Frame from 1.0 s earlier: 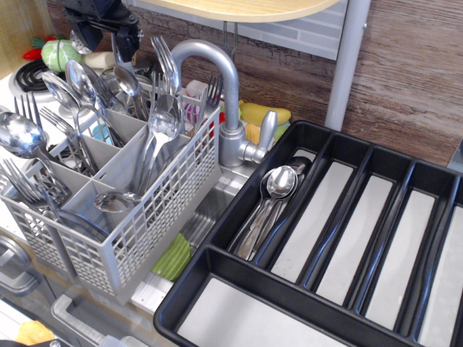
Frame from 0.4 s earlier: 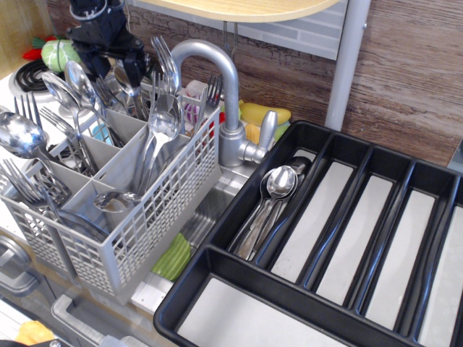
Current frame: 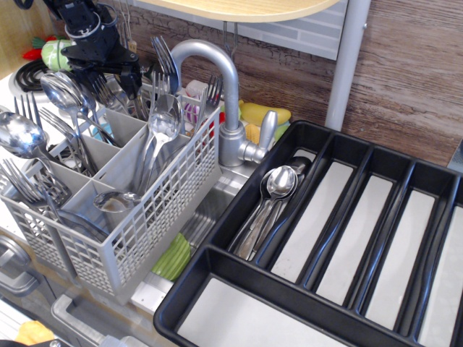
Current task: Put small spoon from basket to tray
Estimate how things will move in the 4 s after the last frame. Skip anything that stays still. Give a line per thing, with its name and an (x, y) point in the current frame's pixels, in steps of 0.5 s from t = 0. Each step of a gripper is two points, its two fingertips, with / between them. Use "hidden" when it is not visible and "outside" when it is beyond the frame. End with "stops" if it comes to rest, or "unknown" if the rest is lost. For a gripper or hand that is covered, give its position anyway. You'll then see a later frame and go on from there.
small metal spoon: (140, 108) (138, 108) (137, 108) (128, 97) (117, 63) (155, 48) (193, 33) (233, 78) (259, 129)
black robot gripper: (97, 93)/(133, 98) (113, 94)/(133, 97) (117, 94)/(134, 96) (120, 73)/(131, 74) (118, 32)/(125, 33) (167, 16)/(175, 17) (217, 1)/(224, 2) (253, 43)/(262, 43) (273, 93)/(282, 93)

